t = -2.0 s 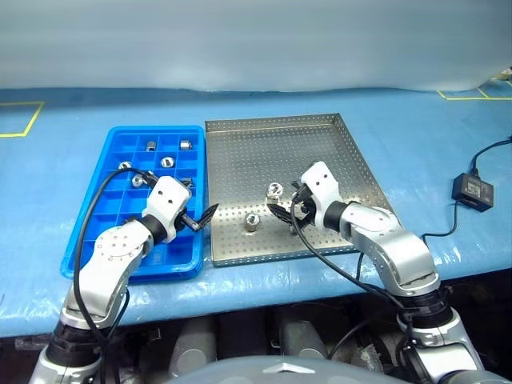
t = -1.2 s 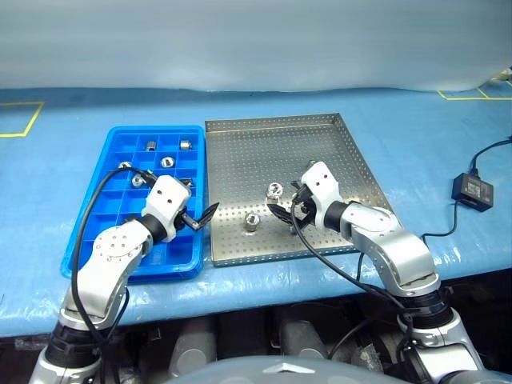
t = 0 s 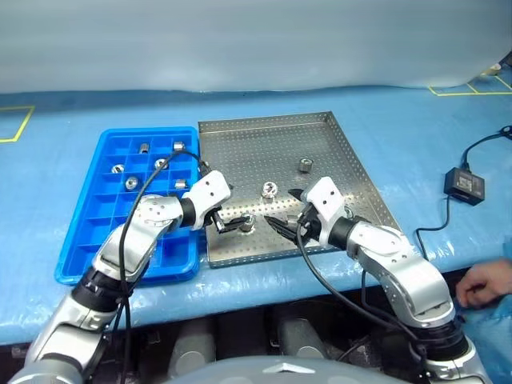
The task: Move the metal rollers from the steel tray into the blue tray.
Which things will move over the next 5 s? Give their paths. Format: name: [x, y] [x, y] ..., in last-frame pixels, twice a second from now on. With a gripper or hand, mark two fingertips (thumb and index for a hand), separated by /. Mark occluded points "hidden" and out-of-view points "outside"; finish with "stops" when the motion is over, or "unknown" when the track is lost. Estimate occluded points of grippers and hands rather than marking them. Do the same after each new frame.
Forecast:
metal roller: [247, 222] [239, 222] [238, 214] [199, 195] [111, 191] hidden [114, 205] [93, 218] [86, 223] stops
metal roller: [270, 191] [261, 191] [259, 190] [262, 191] [281, 191] [278, 191] [276, 192] [259, 190] [252, 187] [249, 184] [241, 182]
metal roller: [293, 222] [284, 222] [282, 222] [286, 222] hidden hidden hidden [282, 222] stops
metal roller: hidden [302, 188] [302, 188] hidden [325, 195] [322, 194] [321, 193] [302, 188] stops
metal roller: [345, 214] hidden hidden [337, 211] [355, 219] [352, 218] [350, 217] [334, 209] hidden hidden hidden
metal roller: [306, 166] [298, 164] [295, 163] [297, 164] [318, 169] [314, 168] [312, 167] [293, 163] stops
left gripper: [234, 187]/[250, 218] [237, 205]/[250, 229] [238, 204]/[250, 222] [199, 187]/[214, 199] [101, 188]/[126, 187] [86, 189]/[142, 186] [225, 162]/[251, 184] [251, 174]/[269, 194] [247, 176]/[261, 192] [244, 176]/[255, 190] [236, 176]/[247, 188]
right gripper: [264, 216]/[287, 191] [269, 213]/[296, 190] [269, 209]/[297, 188] [253, 213]/[277, 191] [238, 218]/[258, 192] [236, 222]/[257, 196] [250, 218]/[274, 193] [264, 229]/[289, 205] [265, 224]/[292, 202] [265, 218]/[293, 197] [263, 216]/[290, 196]
human hand: [470, 300]/[463, 306] [446, 281]/[437, 281] [441, 278]/[430, 277] [445, 282]/[440, 288] [464, 302]/[458, 311] [459, 301]/[454, 309] [456, 298]/[450, 306] [439, 278]/[430, 281] [434, 273]/[426, 277] stops

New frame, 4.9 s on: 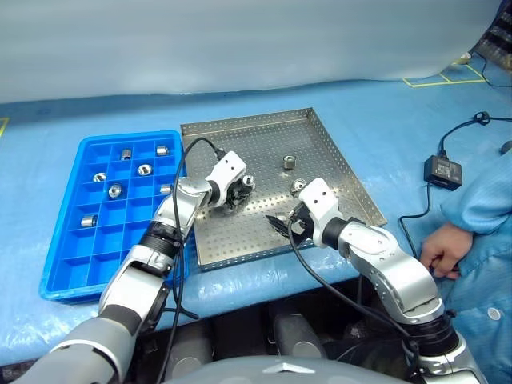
metal roller: [88, 222] [88, 222] [125, 200] [117, 204] [109, 208] [92, 219] [79, 229] [66, 239] hidden hidden hidden
metal roller: [248, 183] [214, 178] [122, 218] [109, 236] [95, 254] [78, 273] [67, 285] [57, 297] hidden hidden hidden
metal roller: [280, 219] [280, 219] hidden hidden [294, 222] [281, 220] [269, 215] [257, 211] [183, 194] [144, 213] hidden
metal roller: [298, 187] [298, 187] [329, 196] [322, 194] [316, 192] [303, 189] [292, 186] [281, 184] hidden [325, 195] [324, 195]
metal roller: hidden [330, 207] [359, 222] hidden hidden hidden hidden [309, 199] [327, 206] hidden hidden
metal roller: [289, 162] [289, 162] [321, 170] [314, 168] [307, 166] [293, 163] [281, 161] [269, 160] [287, 162] [312, 168] [316, 169]
left gripper: [243, 176]/[254, 189] [207, 174]/[221, 187] [110, 218]/[132, 225] [166, 200]/[189, 214] [223, 182]/[246, 203] [255, 182]/[274, 206] [254, 192]/[272, 211] [253, 201]/[269, 217] [179, 187]/[198, 195] [136, 206]/[159, 211] [116, 203]/[160, 209]
right gripper: [266, 215]/[294, 195] [252, 219]/[274, 197] [216, 241]/[231, 210] [241, 234]/[261, 206] [266, 227]/[290, 201] [280, 225]/[308, 203] [277, 220]/[305, 201] [275, 216]/[303, 199] [249, 215]/[272, 191] [237, 218]/[257, 192] [240, 216]/[261, 191]
human hand: [436, 274]/[426, 275] [435, 274]/[426, 274] [464, 307]/[458, 316] [461, 300]/[452, 304] [457, 292]/[446, 293] [443, 277]/[432, 276] [430, 267]/[420, 265] [418, 256]/[408, 254] [434, 272]/[425, 273] [456, 298]/[450, 305] [460, 303]/[455, 311]

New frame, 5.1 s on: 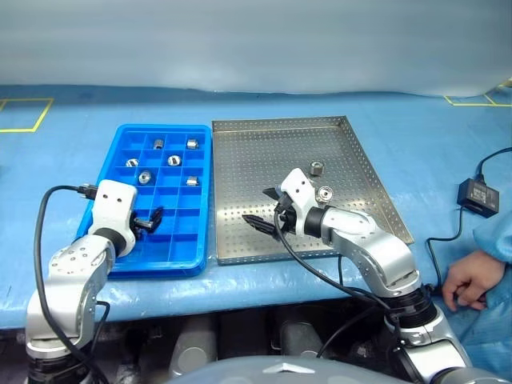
metal roller: hidden [110, 207] [95, 217] [98, 215] [98, 215] [103, 212] [133, 195] [138, 192] [126, 198] [113, 204] [100, 213]
metal roller: hidden hidden [81, 270] [83, 268] [83, 268] [87, 264] hidden hidden hidden [96, 254] [85, 265]
metal roller: hidden hidden [115, 233] [117, 231] [117, 231] [122, 228] [148, 213] [152, 210] [142, 216] [131, 222] [119, 229]
metal roller: [324, 194] hidden [305, 189] [307, 189] [308, 187] [277, 165] [182, 177] [186, 189] [174, 194] [162, 200] [150, 206]
metal roller: hidden hidden hidden hidden [338, 211] hidden [366, 227] [371, 232] [362, 225] [353, 218] [341, 212]
metal roller: [316, 169] [309, 166] [296, 163] [298, 164] [298, 164] hidden [330, 173] [337, 175] [325, 172] [314, 168] [301, 165]
left gripper: [113, 201]/[162, 207] [215, 168]/[242, 187] [241, 184]/[263, 208] [236, 187]/[258, 210] [228, 190]/[253, 211] [198, 196]/[227, 213] [120, 213]/[173, 216] [130, 214]/[182, 221] [183, 198]/[222, 212] [236, 182]/[262, 203] [245, 188]/[269, 209]
right gripper: [242, 215]/[262, 191] [268, 200]/[300, 182] [285, 185]/[333, 178] [291, 184]/[331, 182] [300, 185]/[317, 182] [269, 166]/[286, 159] [170, 186]/[190, 170] [174, 195]/[194, 181] [234, 194]/[266, 182] [295, 192]/[338, 183] [330, 202]/[374, 202]
human hand: [460, 302]/[454, 310] [454, 295]/[448, 303] [442, 281]/[437, 289] [445, 283]/[440, 291] [444, 282]/[439, 290] [449, 290]/[444, 297] [472, 319]/[466, 327] [477, 329]/[470, 337] [449, 267]/[438, 273] [421, 205]/[406, 209] [181, 168]/[175, 167]

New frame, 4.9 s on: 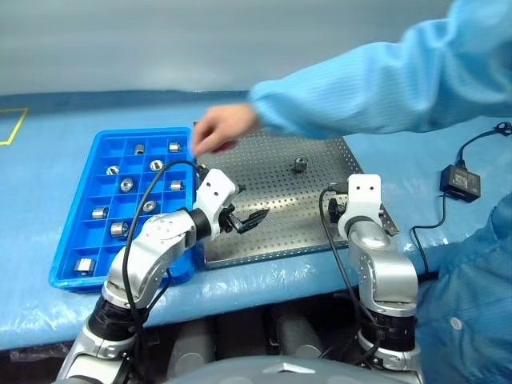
metal roller: [100, 213] [102, 212] [100, 213] [109, 208] [130, 195] [134, 194] hidden [119, 201] [123, 199] [132, 195] [135, 193]
metal roller: [85, 265] [86, 264] [85, 265] hidden hidden hidden hidden [102, 250] [102, 250] hidden hidden
metal roller: [119, 230] [119, 228] [222, 170] hidden [274, 201] [277, 201] [274, 203] [271, 200] [251, 196] [200, 192] [194, 202]
metal roller: [150, 206] [153, 204] [153, 206] [162, 201] hidden hidden [182, 194] hidden hidden [183, 194] [185, 194]
metal roller: [342, 211] [341, 214] [333, 210] [242, 189] [174, 218] [172, 231] [168, 249] hidden hidden [169, 248] [170, 247]
metal roller: [301, 165] [302, 166] [301, 165] [309, 167] [329, 173] [333, 174] [332, 174] [323, 171] [323, 171] [331, 174] [334, 175]
left gripper: [246, 187]/[270, 209] [242, 189]/[266, 210] [235, 189]/[260, 210] [150, 183]/[189, 194] [87, 210]/[143, 212] [90, 206]/[146, 209] [169, 186]/[204, 198] [192, 190]/[222, 204] [181, 198]/[215, 210] [134, 211]/[181, 218] [145, 194]/[191, 201]
right gripper: [330, 200]/[378, 201] [330, 208]/[354, 207] [322, 206]/[344, 203] [218, 180]/[241, 171] [153, 222]/[173, 206] [152, 236]/[173, 219] [239, 178]/[267, 162] [254, 190]/[279, 181] [241, 196]/[261, 188] [188, 197]/[208, 184] [202, 190]/[223, 174]
human hand: [197, 153]/[193, 152] [117, 230]/[106, 228] [224, 163]/[218, 162] [337, 156]/[322, 155] [466, 294]/[472, 286] [468, 300]/[474, 291] [466, 299]/[473, 290] [459, 290]/[465, 281] [459, 289]/[465, 281] [467, 299]/[473, 290] [470, 299]/[480, 296]

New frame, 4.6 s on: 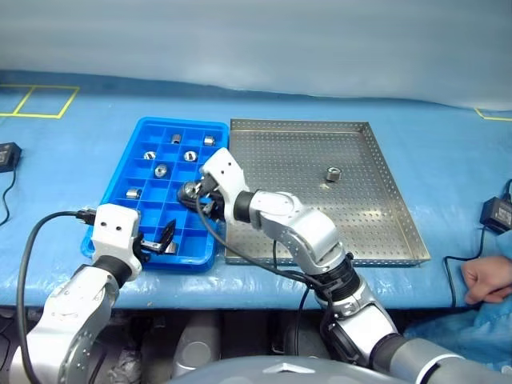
metal roller: [134, 194] [136, 193] [138, 192] [102, 211] [74, 231] [58, 245] [63, 240] [67, 237] [67, 237] hidden hidden
metal roller: hidden hidden hidden [87, 263] [64, 288] [50, 304] [54, 299] [57, 296] [58, 294] hidden hidden
metal roller: [190, 191] [195, 205] [200, 218] hidden [155, 234] [142, 242] [146, 239] [149, 238] hidden [190, 219] [194, 218]
metal roller: [183, 194] [186, 194] [188, 193] [156, 204] [132, 216] [118, 225] [122, 222] [124, 220] [141, 212] [170, 198] [176, 196]
metal roller: [169, 248] [170, 247] [172, 246] hidden [128, 279] hidden hidden [122, 284] hidden [159, 254] [163, 252]
metal roller: [333, 174] [335, 175] [337, 175] [304, 166] [266, 203] [254, 208] [257, 206] [254, 201] [198, 187] [129, 191] [125, 205]
left gripper: [125, 214]/[174, 220] [150, 189]/[195, 196] [175, 164]/[216, 173] [242, 137]/[275, 148] [263, 152]/[286, 168] [259, 177]/[278, 199] [257, 189]/[272, 206] [250, 192]/[265, 206] [191, 180]/[211, 190] [118, 189]/[142, 191] [125, 197]/[150, 200]
right gripper: [178, 198]/[198, 183] [208, 188]/[229, 172] [238, 178]/[260, 160] [258, 204]/[282, 185] [271, 209]/[299, 194] [271, 208]/[298, 190] [267, 211]/[293, 192] [262, 220]/[287, 200] [245, 231]/[263, 208] [232, 227]/[247, 202] [234, 225]/[249, 200]
human hand: [468, 301]/[474, 292] [470, 298]/[481, 298] [473, 295]/[487, 303] [322, 154]/[309, 150] [282, 193]/[278, 187] [418, 205]/[414, 212] [420, 208]/[421, 216] [422, 211]/[425, 219] [441, 227]/[445, 237] [474, 256]/[482, 267] [481, 264]/[491, 276]

